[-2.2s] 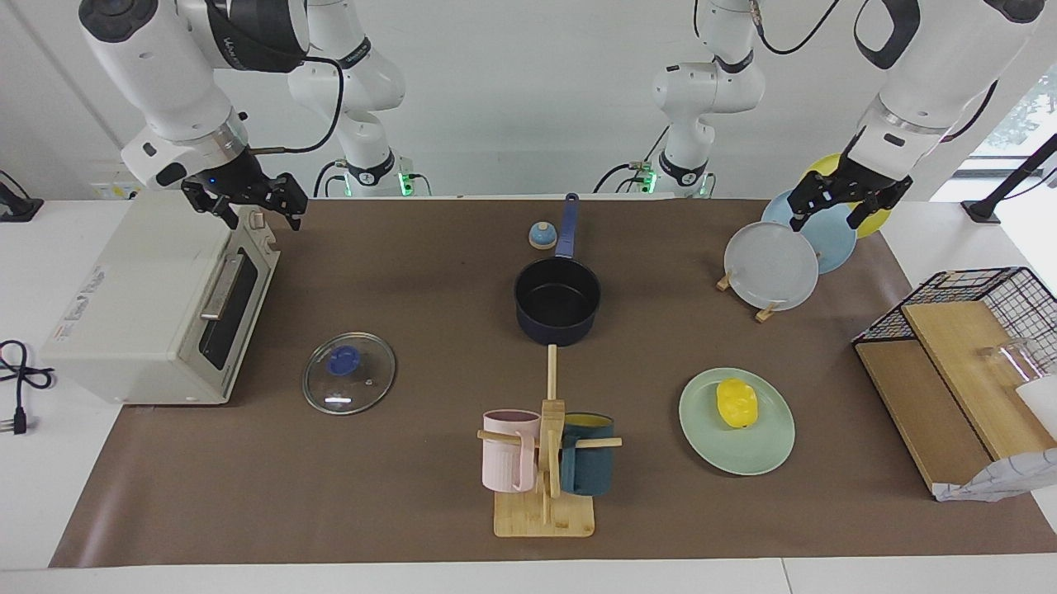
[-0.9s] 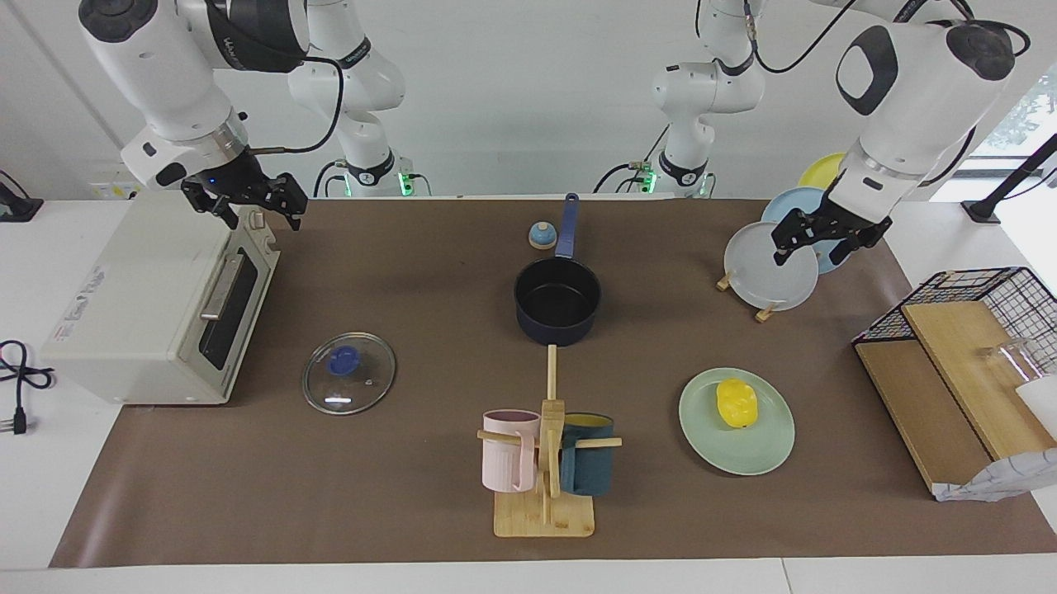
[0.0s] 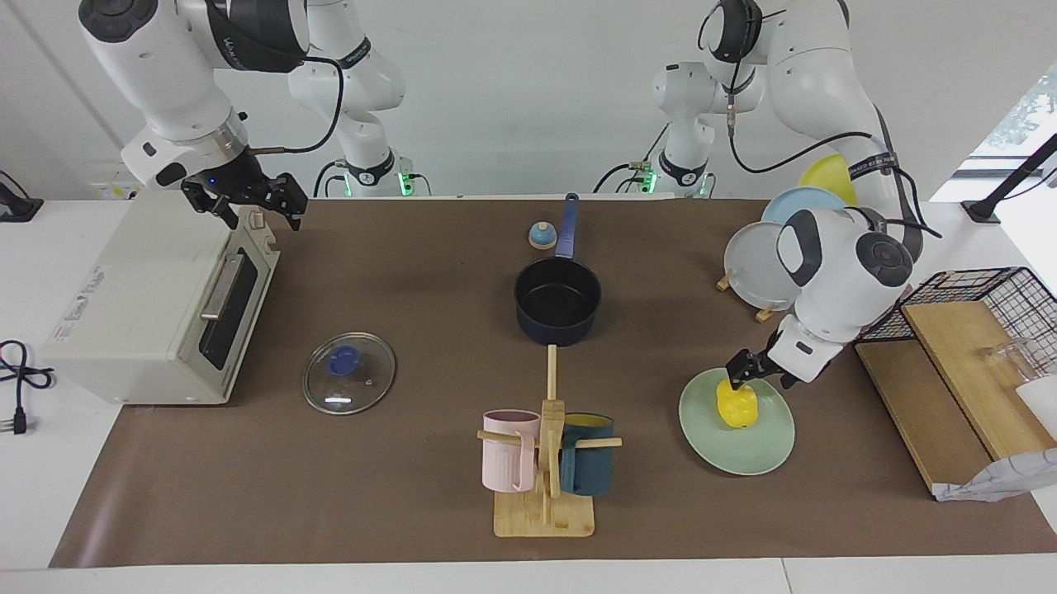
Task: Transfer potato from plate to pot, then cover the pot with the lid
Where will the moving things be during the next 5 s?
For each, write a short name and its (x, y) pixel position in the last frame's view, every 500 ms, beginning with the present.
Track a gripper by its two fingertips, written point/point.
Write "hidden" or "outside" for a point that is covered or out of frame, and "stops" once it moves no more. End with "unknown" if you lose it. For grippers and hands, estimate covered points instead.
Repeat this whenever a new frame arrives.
yellow potato: (737, 403) (737, 403) (737, 403) (739, 404) (744, 404) (719, 377) (653, 323) (587, 268) (566, 287) (560, 294) (557, 297)
robot's left gripper: (738, 388)/(785, 386) (727, 404)/(773, 403) (725, 405)/(772, 404) (721, 405)/(767, 405) (728, 409)/(760, 408) (731, 352)/(765, 350) (648, 253)/(681, 252) (569, 261)/(600, 262) (551, 292)/(580, 293) (545, 296)/(573, 297) (540, 301)/(568, 301)
robot's right gripper: (237, 225)/(294, 226) (237, 225)/(294, 226) (242, 226)/(300, 227) (261, 288)/(317, 284) (304, 348)/(356, 340) (312, 364)/(361, 354) (316, 374)/(364, 363) (319, 374)/(366, 363) (325, 374)/(362, 364) (334, 372)/(356, 366) (333, 368)/(355, 362)

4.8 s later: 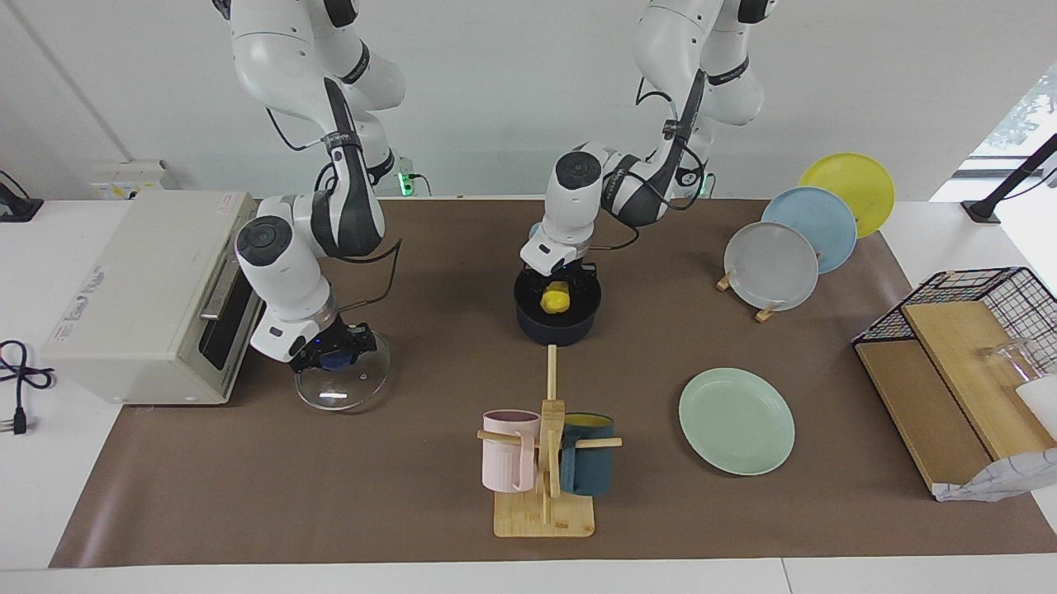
glass lid with blue knob: (342, 368) (343, 353) (335, 316) (391, 306) (502, 272) (545, 267) (555, 279) stops
robot's left gripper: (541, 300)/(568, 300) (540, 301)/(568, 301) (556, 301)/(600, 300) (692, 275)/(741, 273) (786, 251)/(837, 253) (792, 236)/(846, 239) stops
robot's right gripper: (331, 371)/(354, 365) (333, 357)/(356, 350) (324, 318)/(349, 310) (368, 309)/(392, 302) (500, 274)/(522, 269) (533, 276)/(554, 271) (546, 280)/(566, 276) (545, 283)/(565, 278) stops

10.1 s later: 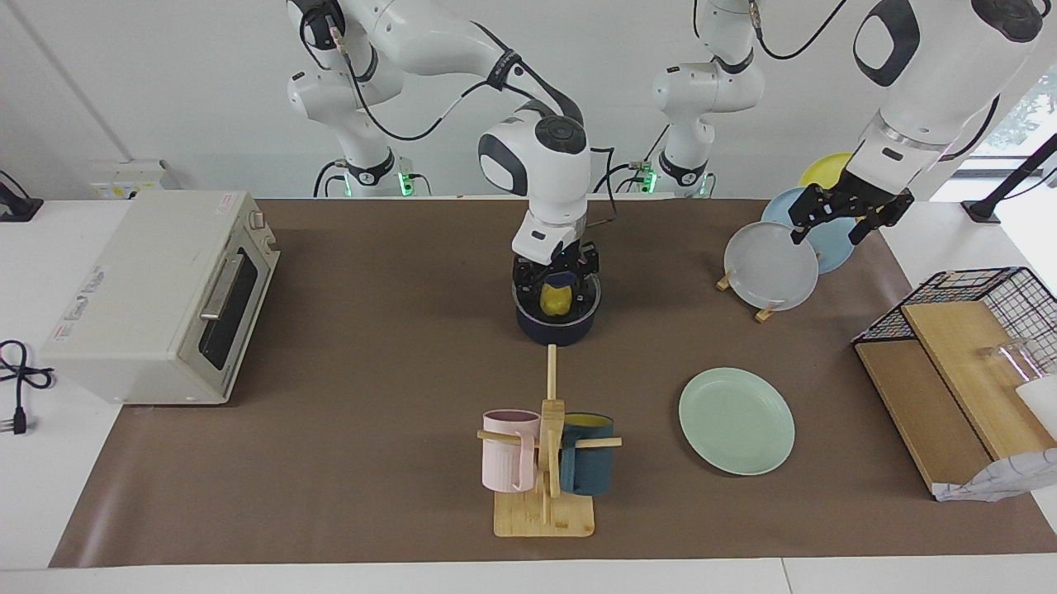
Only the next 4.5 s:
robot's right gripper: (532, 297)/(577, 289) (514, 291)/(562, 286) (400, 285)/(456, 283) (335, 250)/(394, 251) (331, 235)/(391, 234) (306, 226)/(364, 228) (295, 221)/(354, 223) (276, 216)/(334, 218) (269, 219)/(327, 222) (258, 219)/(316, 223)

